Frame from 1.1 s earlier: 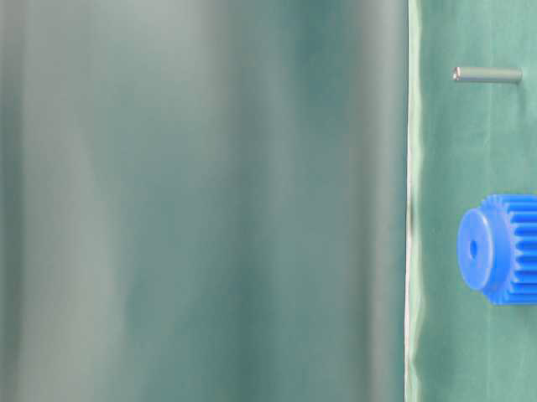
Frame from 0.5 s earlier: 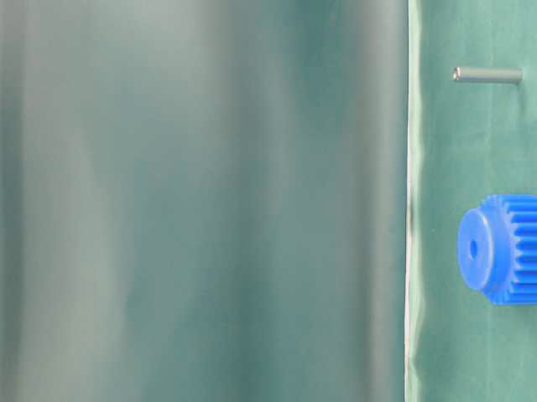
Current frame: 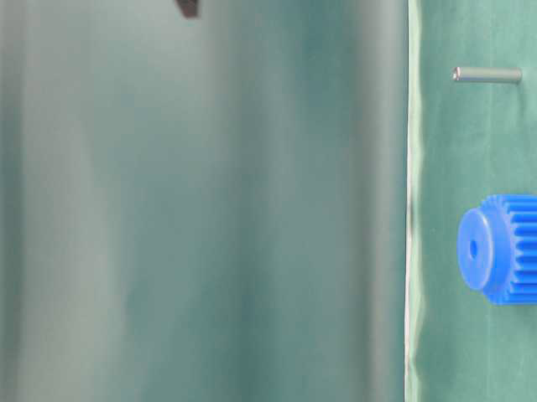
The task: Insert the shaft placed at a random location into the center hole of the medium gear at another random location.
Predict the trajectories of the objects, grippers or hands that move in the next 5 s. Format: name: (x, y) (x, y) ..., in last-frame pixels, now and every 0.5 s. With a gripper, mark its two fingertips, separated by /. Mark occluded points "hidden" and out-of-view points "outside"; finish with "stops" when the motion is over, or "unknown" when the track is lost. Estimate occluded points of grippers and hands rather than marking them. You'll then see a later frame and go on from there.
silver metal shaft: (487, 75) (487, 75) (487, 75) (487, 75) (487, 75) (478, 76) (452, 77) (424, 89) (416, 141) (423, 217) (431, 252)
black robot gripper: (193, 16)/(186, 14) (357, 60)/(340, 58) (435, 76)/(412, 69) (463, 88)/(438, 79) (472, 87)/(452, 80) (459, 87)/(451, 84) (431, 87)/(424, 85) (404, 100)/(398, 97) (396, 152)/(392, 148) (403, 230)/(398, 225) (411, 265)/(407, 259)

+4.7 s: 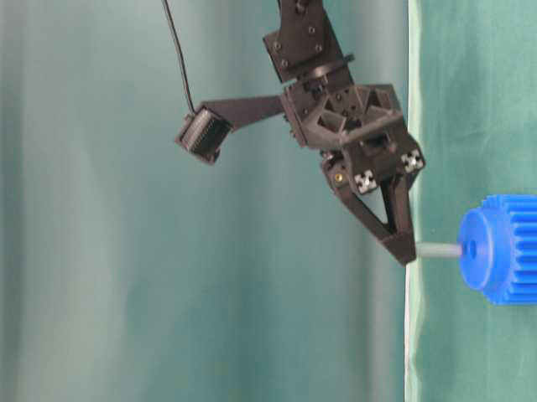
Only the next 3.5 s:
silver metal shaft: (428, 250) (433, 253) (435, 254) (427, 252) (439, 250) (469, 248) hidden hidden
black robot gripper: (408, 263)/(404, 257) (413, 267)/(409, 261) (415, 268)/(411, 261) (407, 266)/(403, 260) (419, 265)/(414, 258) (450, 262)/(445, 256) (465, 262)/(459, 255) (473, 268)/(455, 250)

